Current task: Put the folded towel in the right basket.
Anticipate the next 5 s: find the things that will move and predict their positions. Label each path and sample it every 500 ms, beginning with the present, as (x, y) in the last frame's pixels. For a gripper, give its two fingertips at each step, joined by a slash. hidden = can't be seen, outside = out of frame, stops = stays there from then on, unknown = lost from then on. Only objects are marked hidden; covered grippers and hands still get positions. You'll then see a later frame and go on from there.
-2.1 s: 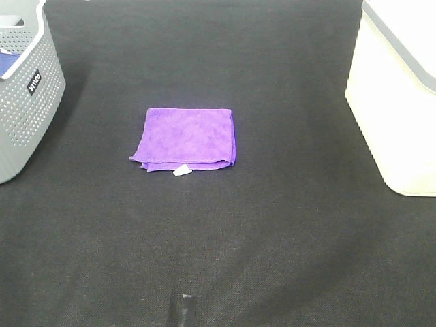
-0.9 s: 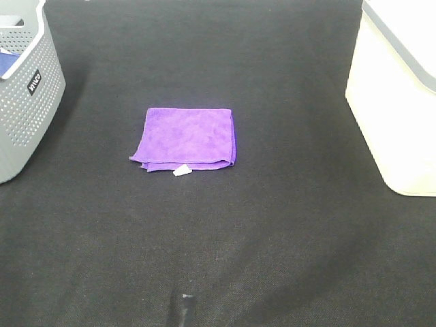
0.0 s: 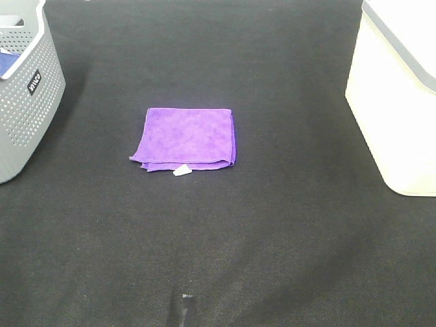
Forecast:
black robot gripper: outside outside outside outside outside outside (245, 67)/(301, 87) (213, 90)/(257, 110) (211, 112)/(251, 130) (202, 117)/(241, 133) (184, 125)/(214, 132)

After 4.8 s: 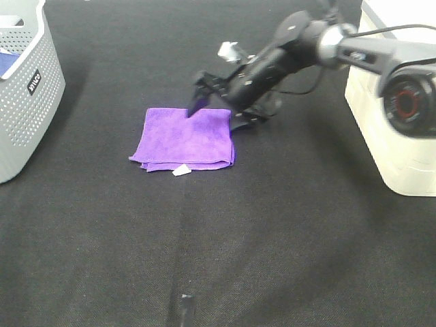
folded purple towel: (186, 139) (177, 139) (192, 110) (230, 17) hidden hidden hidden hidden hidden hidden hidden
black robot gripper: (189, 116)/(228, 130) (181, 129)/(200, 129) (188, 109)/(198, 109) outside outside outside outside outside outside outside outside

